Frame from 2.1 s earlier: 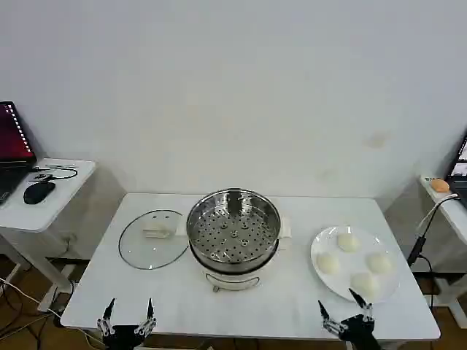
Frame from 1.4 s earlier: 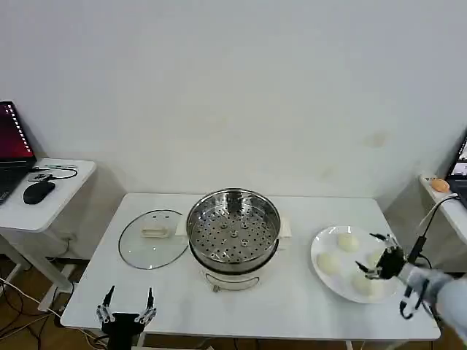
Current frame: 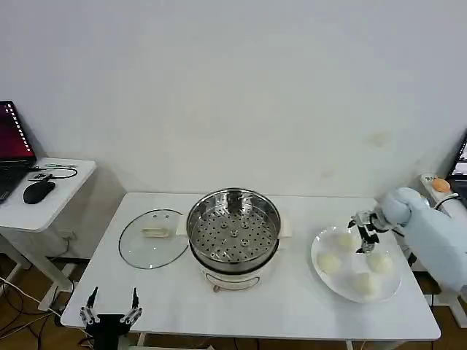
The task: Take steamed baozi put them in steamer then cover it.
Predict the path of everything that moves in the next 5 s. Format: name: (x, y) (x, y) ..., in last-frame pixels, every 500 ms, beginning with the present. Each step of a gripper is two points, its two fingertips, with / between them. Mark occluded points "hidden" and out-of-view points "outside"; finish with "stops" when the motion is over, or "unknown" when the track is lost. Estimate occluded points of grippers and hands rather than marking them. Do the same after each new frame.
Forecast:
white baozi: (348, 242) (348, 239) (348, 236) (342, 227) (314, 190) (262, 189) (239, 198) (227, 205) stops
robot's left gripper: (102, 283)/(135, 284) (101, 283)/(134, 284) (103, 283)/(136, 284) (109, 284)/(142, 285) (103, 280)/(136, 282) (95, 283)/(129, 283) (89, 285)/(124, 284) (85, 285)/(120, 284) (84, 284)/(120, 283) (93, 281)/(128, 282) (107, 269)/(141, 272)
robot's right gripper: (350, 252)/(343, 232) (349, 254)/(344, 237) (350, 252)/(345, 239) (349, 221)/(344, 207) (297, 191)/(290, 176) (250, 204)/(237, 192) (237, 210)/(221, 203) (234, 211)/(219, 208) (238, 211)/(217, 207) (252, 195)/(231, 184) (322, 214)/(308, 193)

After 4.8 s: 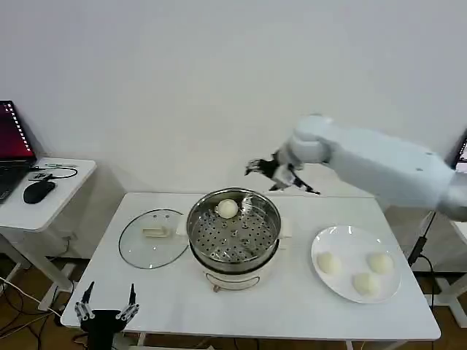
white baozi: (328, 263) (328, 263) (328, 263) (328, 263) (326, 262) (324, 259) (329, 239) (306, 206) (245, 201) (209, 218) (203, 226)
robot's left gripper: (102, 276)/(136, 278) (106, 260)/(140, 264) (101, 257)/(136, 261) (96, 260)/(131, 263) (95, 260)/(130, 262) (95, 260)/(130, 262) (100, 258)/(135, 261) (99, 254)/(133, 257) (93, 250)/(127, 253) (86, 250)/(122, 252) (85, 249)/(121, 250)
robot's right gripper: (295, 196)/(277, 179) (351, 249)/(340, 226) (353, 276)/(344, 251) (338, 273)/(331, 251) (326, 270)/(321, 253) (325, 268)/(321, 254) (331, 246)/(327, 231) (291, 206)/(287, 189) (228, 215)/(223, 199) (202, 234)/(198, 218) (203, 236)/(199, 221)

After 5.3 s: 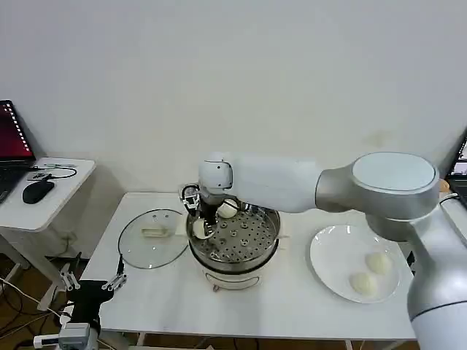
white baozi: (364, 284) (364, 284) (364, 284) (364, 284) (364, 284) (364, 284) (364, 284) (364, 284) (363, 284) (356, 256) (331, 216)
robot's left gripper: (85, 248)/(121, 250) (86, 249)/(122, 251) (93, 249)/(128, 251) (104, 254)/(137, 257) (111, 258)/(143, 262) (109, 262)/(141, 266) (108, 261)/(141, 265) (108, 261)/(140, 265) (107, 261)/(140, 264) (105, 259)/(137, 263) (97, 261)/(130, 264)
robot's right gripper: (203, 237)/(199, 222) (211, 232)/(204, 210) (261, 214)/(252, 191) (337, 237)/(326, 213) (379, 283)/(365, 257) (378, 292)/(365, 267) (373, 295)/(363, 271) (367, 296)/(360, 275) (366, 294)/(361, 279) (359, 266)/(354, 251) (327, 209)/(323, 195)

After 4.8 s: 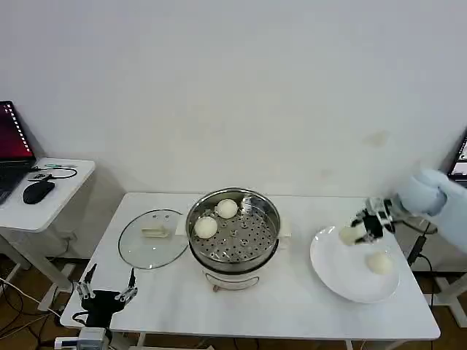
white baozi: (351, 234) (302, 188) (246, 204) (239, 220) (233, 237) (229, 246) stops
robot's left gripper: (101, 260)/(133, 264) (94, 265)/(128, 267) (85, 270)/(120, 271) (83, 273)/(118, 274) (83, 273)/(118, 273) (88, 270)/(123, 271) (94, 261)/(128, 264) (103, 256)/(137, 260) (105, 262)/(138, 265) (105, 264)/(137, 267) (103, 265)/(135, 268)
robot's right gripper: (345, 230)/(341, 215) (291, 194)/(284, 180) (247, 221)/(235, 209) (239, 246)/(225, 238) (243, 256)/(220, 245) (245, 244)/(222, 232) (297, 209)/(281, 189) (365, 237)/(355, 214) (385, 268)/(376, 245) (385, 276)/(378, 253) (380, 274)/(374, 253)

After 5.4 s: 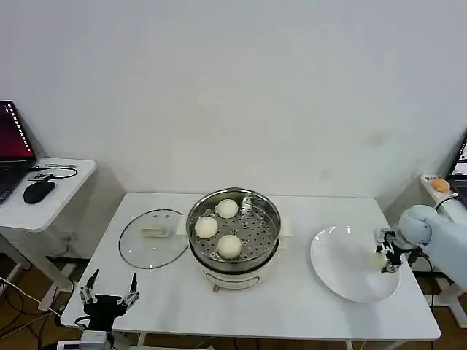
white baozi: (379, 262) (379, 250) (339, 202) (271, 195) (258, 214) (254, 226) stops
robot's left gripper: (103, 265)/(135, 269) (104, 263)/(136, 267) (103, 260)/(136, 263) (100, 259)/(133, 262) (99, 257)/(132, 259) (97, 256)/(131, 258) (97, 256)/(131, 258) (97, 255)/(131, 257) (101, 255)/(134, 257) (106, 254)/(138, 258) (117, 242)/(143, 253)
robot's right gripper: (380, 271)/(376, 257) (379, 255)/(376, 241) (327, 205)/(324, 190) (267, 208)/(264, 193) (256, 226)/(255, 211) (253, 235)/(252, 221) (254, 237)/(252, 215) (253, 230)/(252, 207) (260, 214)/(266, 189) (267, 191)/(285, 169) (348, 214)/(378, 205)

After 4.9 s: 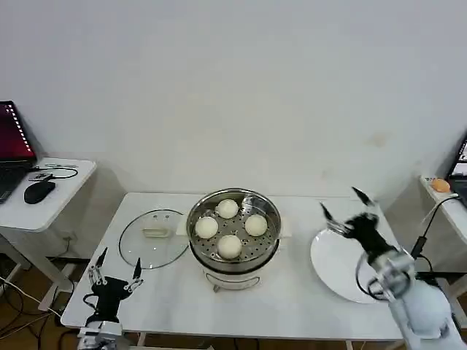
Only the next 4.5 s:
glass lid with cream handle: (154, 239) (154, 239) (154, 239) (154, 239) (154, 239) (150, 238) (134, 235) (111, 223) (134, 207) (193, 208)
robot's left gripper: (113, 246)/(142, 255) (138, 233)/(154, 247) (152, 225)/(160, 240) (151, 216)/(157, 231) (155, 216)/(155, 216) (154, 216)/(154, 216) (139, 217)/(139, 217) (112, 200)/(112, 200) (134, 182)/(134, 182) (192, 183)/(192, 183)
robot's right gripper: (332, 202)/(361, 191) (390, 248)/(425, 244) (405, 266)/(443, 264) (402, 270)/(440, 269) (400, 272)/(438, 272) (399, 271)/(435, 270) (382, 268)/(417, 265) (368, 266)/(401, 261) (356, 265)/(388, 261) (345, 265)/(375, 261)

